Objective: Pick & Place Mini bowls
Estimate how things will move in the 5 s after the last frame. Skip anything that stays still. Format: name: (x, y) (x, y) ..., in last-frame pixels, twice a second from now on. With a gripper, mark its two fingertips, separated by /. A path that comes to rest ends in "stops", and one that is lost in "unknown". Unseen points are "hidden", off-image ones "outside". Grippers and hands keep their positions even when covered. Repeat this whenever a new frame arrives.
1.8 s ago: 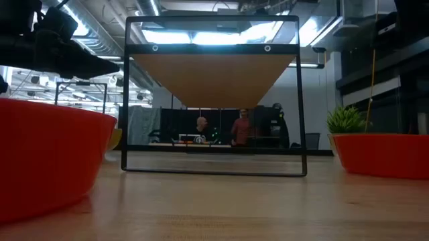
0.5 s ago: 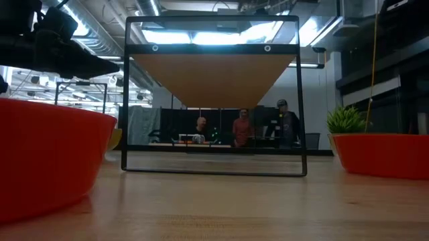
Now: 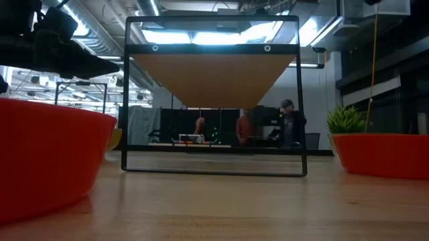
robot's right gripper: outside outside outside (381, 31)/(360, 48) (375, 99)/(363, 109) (377, 115)/(370, 124) (370, 78)/(365, 86) (380, 126)/(373, 128) (380, 147)/(374, 145) (383, 162)/(376, 159) (378, 163)/(369, 159)

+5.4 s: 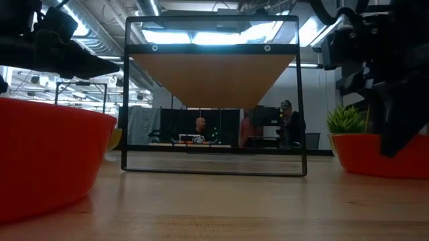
red mini bowl: (387, 155) (381, 138) (375, 121) (369, 91) (358, 58) (334, 38) (307, 34) (294, 47) hidden hidden hidden
robot's right gripper: (376, 162)/(372, 160) (379, 162)/(378, 162) (386, 139)/(385, 138) (370, 74)/(370, 74) (373, 56)/(373, 56) (338, 26)/(338, 26) (307, 29)/(307, 29) (295, 45)/(295, 45) (279, 59)/(279, 59) (249, 57)/(249, 57) (226, 51)/(226, 51)

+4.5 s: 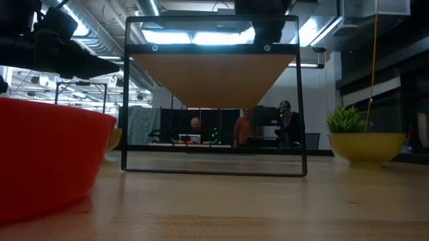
robot's right gripper: (249, 57)/(249, 57) (226, 51)/(226, 51) (223, 65)/(223, 65) (220, 68)/(220, 68) (220, 72)/(220, 72) (221, 72)/(222, 73) (218, 53)/(219, 54) (217, 30)/(220, 34) (252, 44)/(252, 48) (280, 16)/(279, 23) (332, 2)/(325, 13)

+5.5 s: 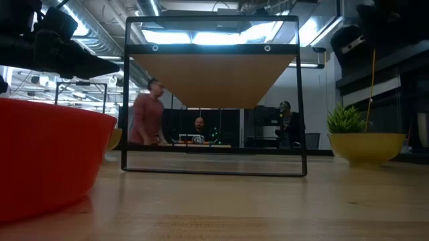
robot's left gripper: (118, 70)/(116, 68) (118, 69)/(116, 68) (118, 69)/(116, 68) (118, 69)/(116, 68) (118, 69)/(116, 67) (116, 66)/(113, 63) (113, 54)/(109, 51) (91, 28)/(82, 21) outside (42, 31)/(22, 21) outside
robot's right gripper: outside outside/(371, 4) (338, 23)/(332, 27) (317, 65)/(314, 69) (318, 84)/(316, 86) (327, 83)/(325, 85) (329, 74)/(327, 76) stops

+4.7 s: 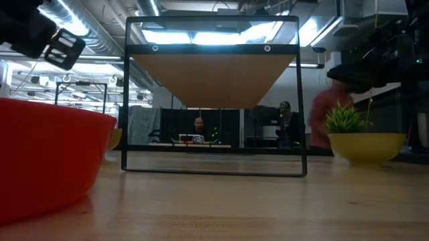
red mini bowl: hidden hidden hidden hidden hidden (55, 131) (65, 82) (95, 35) (126, 18) (156, 9) (187, 0)
robot's left gripper: (20, 43)/outside (14, 110)/outside (10, 130)/outside (23, 142)/(12, 143) (12, 133)/(11, 133) (10, 111)/(9, 111) (24, 70)/(23, 70) (72, 15)/(72, 15) outside outside outside

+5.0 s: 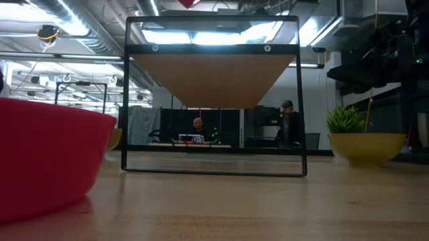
red mini bowl: (187, 0) (206, 22) (219, 37) hidden hidden (226, 40) (226, 40) (226, 49) hidden hidden hidden
robot's left gripper: outside (231, 7)/(231, 7) (229, 24)/(229, 24) (238, 50)/(238, 50) (226, 63)/(226, 63) (232, 36)/(232, 36) (234, 33)/(234, 33) (232, 38)/(232, 38) (233, 53)/(233, 53) (234, 63)/(234, 63) (231, 67)/(232, 67)

